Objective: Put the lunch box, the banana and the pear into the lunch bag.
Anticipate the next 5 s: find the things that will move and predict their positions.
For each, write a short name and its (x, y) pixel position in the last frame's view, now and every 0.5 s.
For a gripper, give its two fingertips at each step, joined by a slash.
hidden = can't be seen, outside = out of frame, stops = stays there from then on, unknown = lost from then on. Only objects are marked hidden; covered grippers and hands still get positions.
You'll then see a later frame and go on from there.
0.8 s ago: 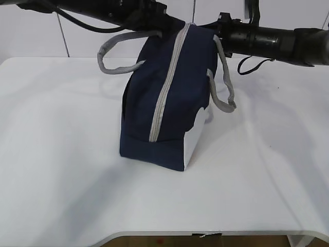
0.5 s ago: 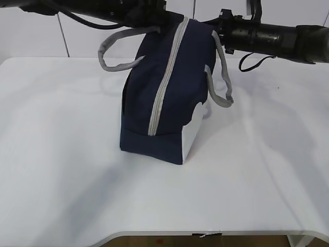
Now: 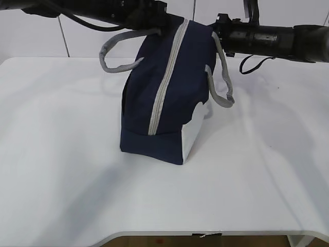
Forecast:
robot's left gripper: (168, 17)/(168, 17) (169, 20)/(169, 20) (169, 21)/(170, 21) (170, 21)/(171, 21) (171, 22)/(172, 22) (158, 22)/(172, 19) (123, 13)/(138, 10) (30, 8)/(49, 9) outside outside outside
robot's right gripper: (197, 36)/(197, 36) (198, 51)/(198, 51) (198, 56)/(198, 56) (197, 45)/(203, 54) (199, 0)/(211, 12) outside outside outside outside outside outside

